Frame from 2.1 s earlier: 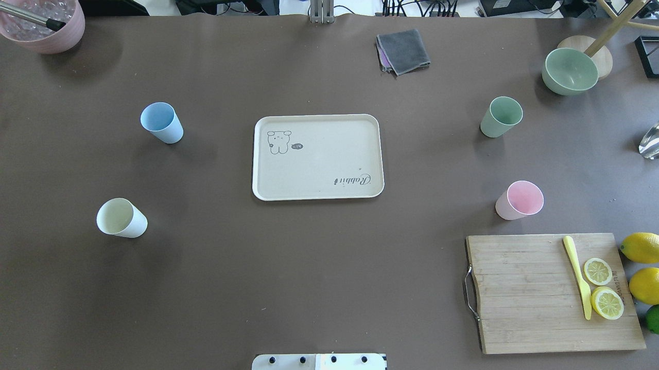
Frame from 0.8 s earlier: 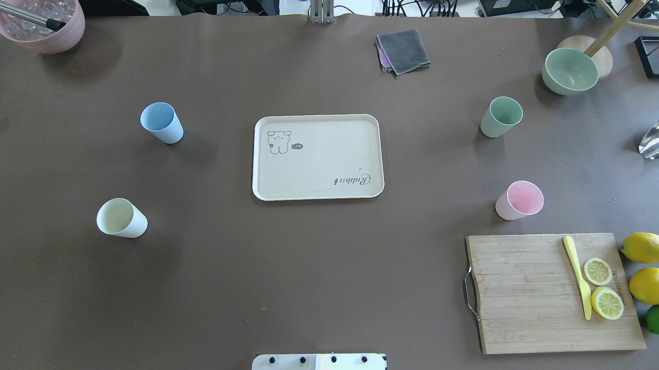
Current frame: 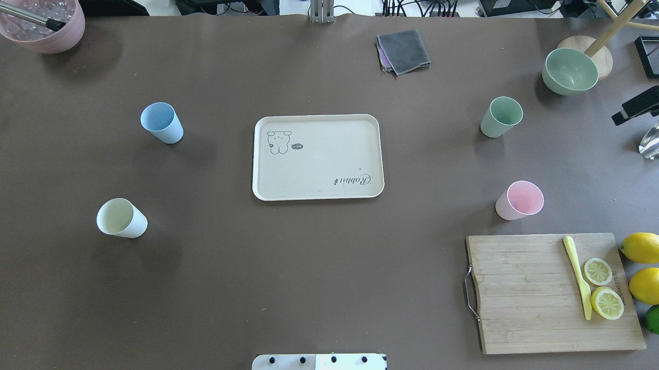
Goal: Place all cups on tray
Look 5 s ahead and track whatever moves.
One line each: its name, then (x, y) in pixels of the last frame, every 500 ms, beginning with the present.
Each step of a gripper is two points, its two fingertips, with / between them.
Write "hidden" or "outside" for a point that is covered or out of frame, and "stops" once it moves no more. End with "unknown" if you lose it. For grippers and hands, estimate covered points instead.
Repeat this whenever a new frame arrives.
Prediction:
pink cup: (520, 200) (520, 200) (520, 200) (520, 200) (520, 200) (509, 195) (436, 153) (398, 151) (362, 152) stops
robot's left gripper: outside outside outside outside outside outside outside/(16, 150) (30, 174)/(70, 171) (62, 187)/(101, 185) (90, 204)/(125, 204) (101, 209)/(121, 209)
robot's right gripper: (615, 122)/(650, 113) (553, 151)/(586, 142) (533, 174)/(565, 165) (524, 190)/(553, 181) (526, 195)/(540, 191) (518, 192)/(519, 191) (453, 154)/(454, 154) (388, 139)/(389, 139) (376, 147)/(379, 147) (368, 136)/(393, 135) (367, 126)/(403, 126)

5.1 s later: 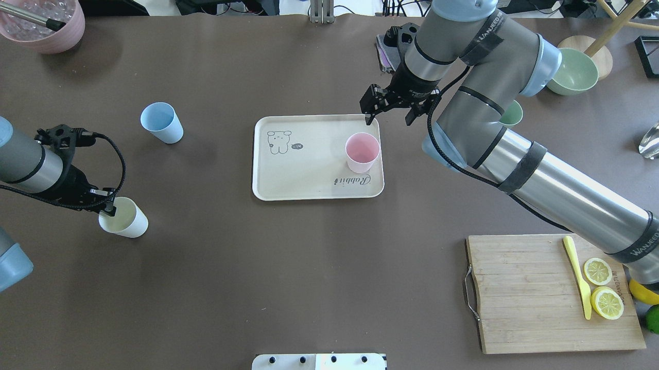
cream cup: (123, 217) (157, 191) (230, 153) (266, 151) (278, 155) stops
green cup: (501, 116) (501, 116) (501, 116) (501, 116) (501, 116) (502, 116) (495, 109) (432, 98) (382, 112) (366, 121) (363, 125)
robot's left gripper: (105, 209)/(119, 209) (140, 188)/(141, 188) (215, 152)/(216, 152) (251, 150)/(252, 150) (262, 155)/(270, 153) (244, 147)/(279, 140) (151, 111)/(192, 110) (117, 102)/(154, 102) (122, 106)/(154, 106) (129, 115)/(159, 114) (142, 123)/(155, 122)
robot's right gripper: (369, 123)/(406, 123) (424, 94)/(459, 93) (502, 84)/(535, 80) (523, 105)/(555, 101) (513, 110)/(544, 106) (514, 116)/(534, 113) (510, 109)/(511, 109) (442, 98)/(443, 98) (392, 113)/(394, 113) (380, 124)/(381, 124) (377, 130)/(378, 130)

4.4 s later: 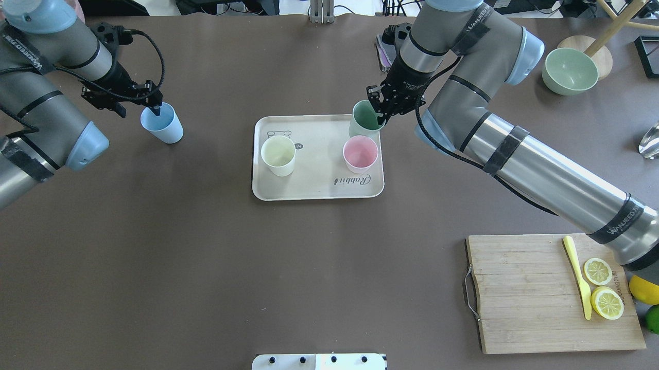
blue cup: (162, 122) (169, 119) (196, 111) (248, 111) (273, 120) stops
robot's left gripper: (128, 112)/(159, 111) (137, 124)/(155, 123) (182, 110)/(183, 110) (239, 108)/(240, 108) (266, 128)/(267, 128) (214, 107)/(238, 103) (91, 101)/(131, 104) outside outside stops
robot's right gripper: (381, 122)/(382, 123) (377, 129)/(378, 129) (372, 126)/(377, 126) (380, 98)/(408, 100) (408, 88)/(442, 90) (422, 84)/(457, 86) (478, 67)/(512, 67) (561, 64)/(594, 61) (621, 69)/(655, 64) (641, 87)/outside (647, 92)/outside

